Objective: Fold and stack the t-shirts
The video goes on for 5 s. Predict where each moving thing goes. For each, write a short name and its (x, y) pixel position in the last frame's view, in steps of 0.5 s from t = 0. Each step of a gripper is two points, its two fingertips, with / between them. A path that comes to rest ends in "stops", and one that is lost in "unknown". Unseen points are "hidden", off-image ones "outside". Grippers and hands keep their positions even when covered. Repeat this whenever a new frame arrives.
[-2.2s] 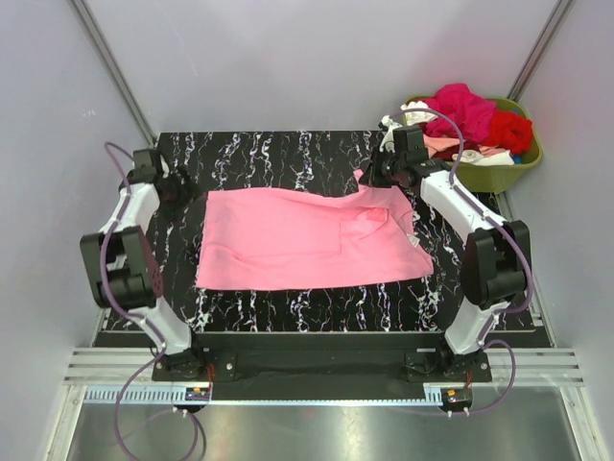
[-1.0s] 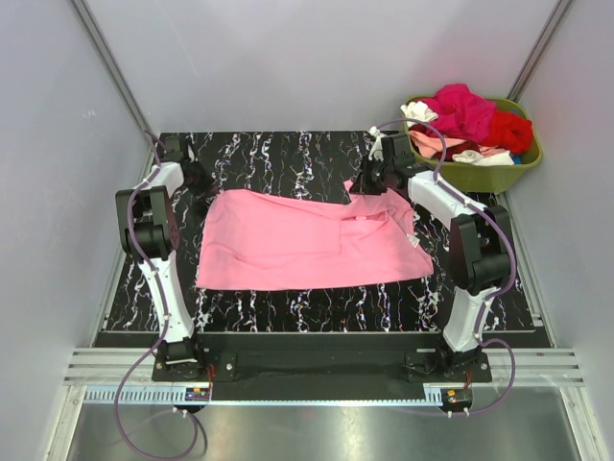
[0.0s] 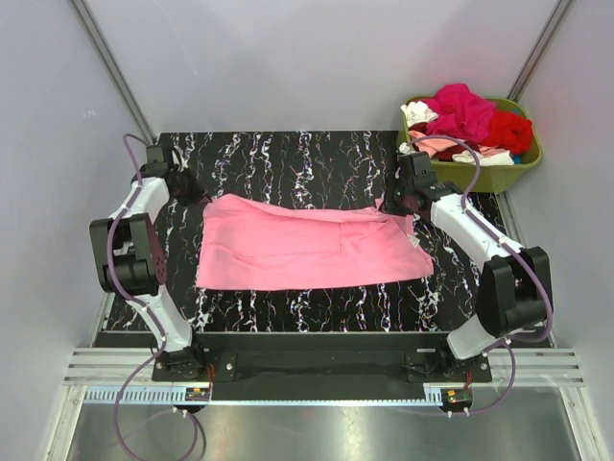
robot's left gripper: (210, 199)/(210, 199) (204, 198)/(204, 198) (177, 233)/(196, 221) (170, 229)/(191, 213) (181, 247)/(204, 234) (184, 249)/(208, 237) (184, 249)/(207, 237) (184, 248)/(207, 237) (184, 248)/(207, 237) (206, 250)/(230, 241) (218, 255)/(242, 247)
robot's right gripper: (382, 209)/(382, 209) (389, 219)/(389, 219) (391, 248)/(420, 257) (376, 231)/(401, 240) (362, 218)/(380, 223) (366, 223)/(370, 224) (363, 244)/(363, 244) (349, 250)/(349, 250) (324, 274)/(345, 275) (357, 245)/(387, 249) (406, 246)/(423, 252)

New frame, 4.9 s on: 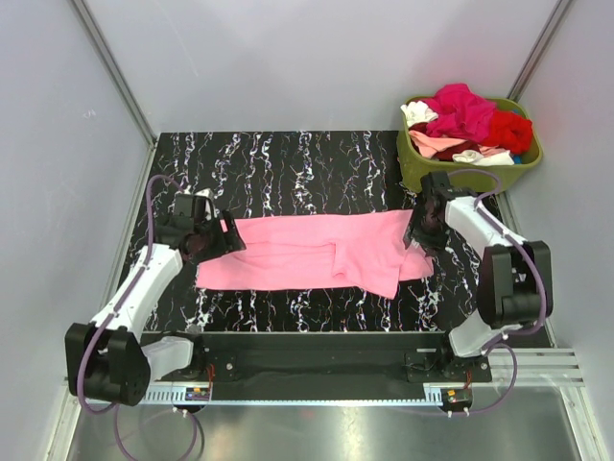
pink t-shirt: (316, 253) (316, 253) (316, 253) (316, 253) (316, 253) (316, 252) (317, 250) (339, 234) (341, 233) (329, 236) (325, 242)
robot's left gripper: (220, 254)/(244, 246) (198, 252)/(225, 246) (199, 252)/(226, 245) (198, 252)/(225, 245) (198, 252)/(225, 245) (197, 252)/(224, 245) (196, 252)/(223, 245) (196, 252)/(223, 245) (212, 253)/(237, 246) (239, 245)/(257, 239) (298, 313)/(317, 308)
robot's right gripper: (407, 247)/(425, 254) (403, 233)/(414, 237) (404, 232)/(413, 236) (405, 234)/(408, 235) (407, 227)/(407, 227) (407, 225)/(407, 225) (409, 214)/(409, 214) (410, 170)/(426, 179) (413, 200)/(435, 212) (354, 217)/(376, 221) (300, 191)/(323, 197)

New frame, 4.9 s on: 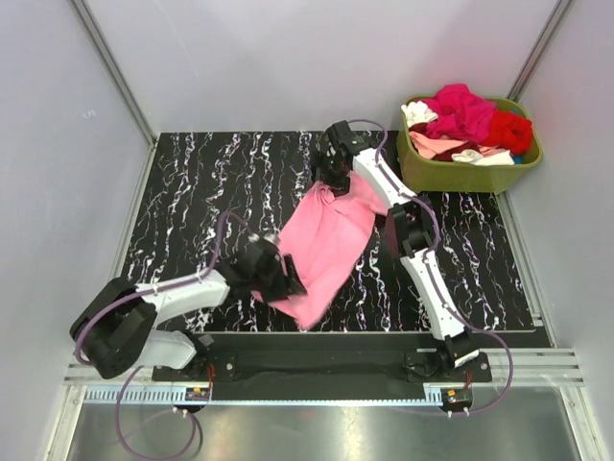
pink t-shirt: (326, 243) (316, 234) (316, 234) (316, 234) (317, 233) (311, 244) stops
robot's left gripper: (288, 298)/(306, 293) (336, 326)/(359, 323) (275, 290)/(298, 285) (272, 313)/(292, 308) (289, 307)/(289, 307) (279, 320)/(281, 319) (262, 312)/(289, 304) (263, 310)/(281, 305) (270, 309)/(284, 306) (273, 310)/(285, 307) (278, 308)/(289, 305)
robot's right gripper: (305, 192)/(328, 198) (282, 186)/(306, 187) (335, 134)/(362, 138) (336, 177)/(355, 181) (337, 176)/(357, 180) (339, 152)/(359, 158) (345, 157)/(370, 164) (319, 145)/(335, 149) (321, 175)/(334, 179) (321, 174)/(332, 178) (325, 175)/(327, 175)

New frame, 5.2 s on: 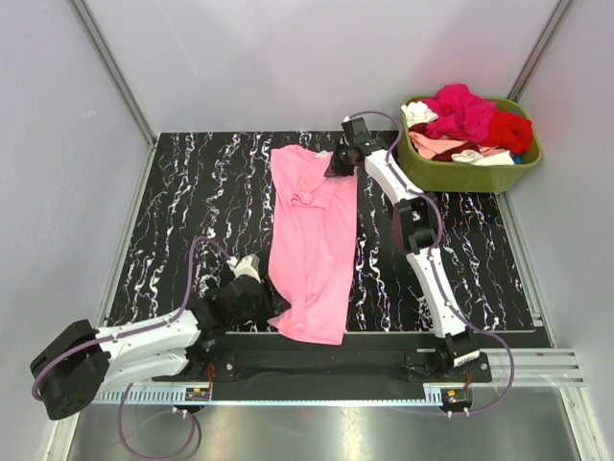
pink t-shirt: (312, 243) (312, 242) (313, 243) (313, 244) (313, 244) (313, 244) (313, 244) (313, 245) (315, 249) (321, 256) (322, 256)
robot's left gripper: (279, 308)/(289, 305) (280, 308)/(288, 305) (280, 307)/(288, 305) (280, 307)/(287, 305) (250, 322)/(270, 312) (260, 320)/(274, 312) (264, 321)/(269, 319) (264, 322)/(264, 322) (266, 328)/(266, 328) (276, 342)/(288, 338) (290, 346)/(290, 346)
robot's right gripper: (326, 175)/(326, 175) (328, 156)/(328, 156) (344, 145)/(344, 145) (345, 149)/(364, 156) (353, 216)/(379, 225) (335, 308)/(362, 314) (334, 331)/(344, 332) (337, 331)/(337, 331) (355, 339)/(355, 339) (368, 345)/(368, 345) (369, 346)/(369, 346)

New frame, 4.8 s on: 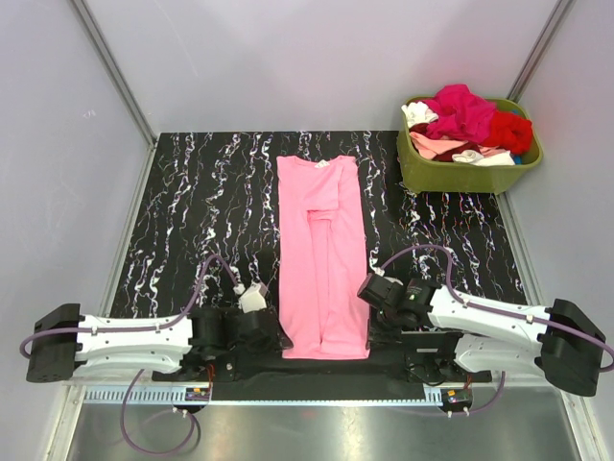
pink t-shirt: (322, 258) (322, 250) (322, 225) (322, 222) stops
robot's left gripper: (283, 345)/(292, 343) (293, 327)/(293, 327) (281, 265)/(282, 264) (286, 242)/(287, 242) (290, 228)/(290, 228) (275, 196)/(287, 189) (271, 224)/(283, 219) (287, 234)/(296, 230) (286, 210)/(295, 206) (265, 242)/(278, 237) (265, 270)/(277, 265)
robot's right gripper: (368, 346)/(368, 346) (366, 323)/(366, 323) (367, 256)/(367, 256) (363, 231)/(363, 231) (363, 221)/(363, 221) (364, 181)/(380, 186) (365, 226)/(367, 227) (355, 228)/(355, 228) (365, 204)/(366, 204) (367, 234)/(385, 243) (362, 265)/(377, 274)

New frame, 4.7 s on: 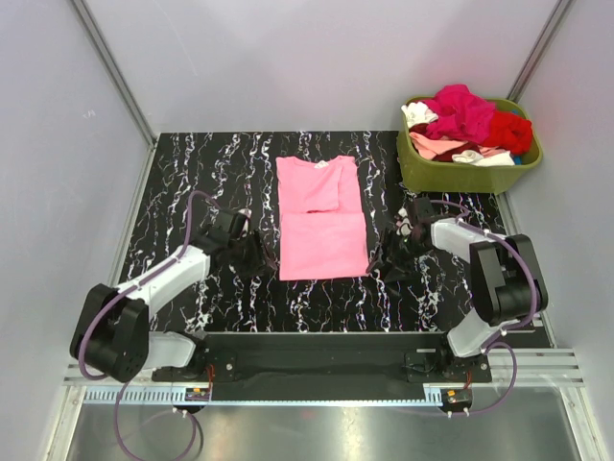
pink t-shirt: (322, 219) (322, 219) (322, 219) (322, 219) (322, 220) (323, 234) (326, 244) (328, 241) (329, 235) (329, 225) (329, 225)
robot's left gripper: (263, 271)/(275, 266) (269, 272)/(280, 267) (281, 289)/(290, 285) (282, 283)/(296, 278) (290, 276)/(290, 276) (292, 287)/(293, 287) (290, 294)/(291, 294) (280, 236)/(281, 236) (284, 206)/(286, 205) (270, 198)/(293, 185) (269, 220)/(290, 210)
robot's right gripper: (367, 270)/(384, 279) (362, 264)/(374, 271) (368, 269)/(368, 269) (368, 269)/(368, 269) (368, 269)/(368, 269) (373, 274)/(373, 274) (382, 282)/(382, 282) (374, 227)/(374, 227) (369, 201)/(369, 201) (352, 164)/(370, 180) (343, 247)/(366, 259)

